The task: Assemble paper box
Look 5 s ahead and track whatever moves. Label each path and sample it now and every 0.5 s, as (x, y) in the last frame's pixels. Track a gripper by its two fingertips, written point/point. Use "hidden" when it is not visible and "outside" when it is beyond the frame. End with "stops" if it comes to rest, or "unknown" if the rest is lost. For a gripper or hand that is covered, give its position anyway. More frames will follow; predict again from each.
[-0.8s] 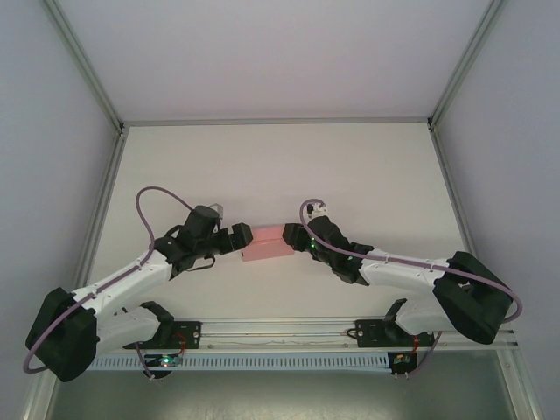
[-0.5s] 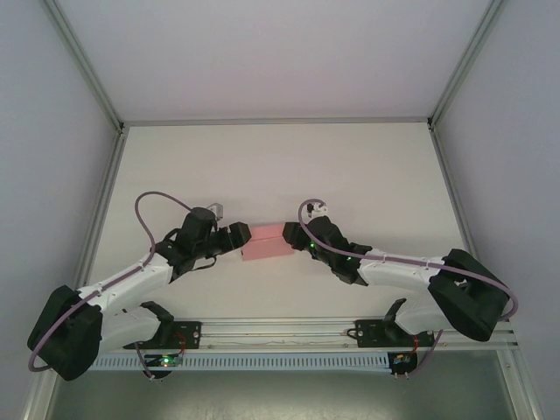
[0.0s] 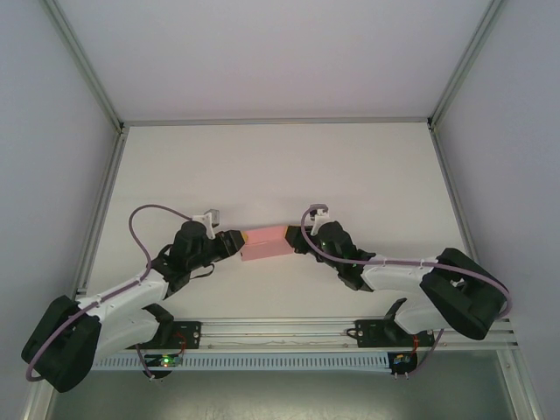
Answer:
pink paper box: (267, 242) (268, 241) (268, 238) (269, 236) (270, 235) (271, 235) (273, 231) (276, 221) (279, 212) (280, 207) (280, 204)
robot's left gripper: (240, 239)/(245, 236) (241, 236)/(245, 234) (245, 234)/(249, 234) (235, 232)/(250, 230) (227, 228)/(253, 224) (205, 207)/(236, 201) (175, 205)/(210, 199) (174, 205)/(209, 200) (176, 205)/(211, 202) stops
robot's right gripper: (287, 228)/(291, 228) (289, 228)/(292, 228) (292, 229)/(294, 228) (290, 228)/(297, 226) (293, 222)/(306, 221) (276, 221)/(298, 203) (262, 240)/(270, 209) (272, 235)/(275, 219) (279, 209)/(282, 196) (280, 204)/(279, 192) (281, 220)/(279, 199)

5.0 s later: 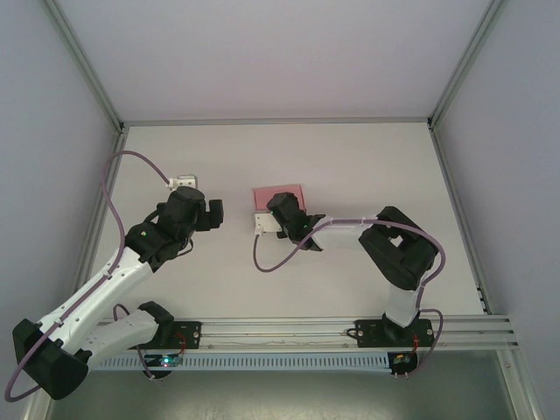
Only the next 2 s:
robot's left gripper: (180, 205)/(215, 203) (180, 204)/(215, 202) (152, 200)/(184, 192) (160, 200)/(191, 196) (161, 199)/(190, 195)
robot's right gripper: (281, 219)/(279, 198) (271, 218)/(276, 187) (356, 180)/(388, 174) (358, 200)/(387, 197) (364, 189)/(394, 189)

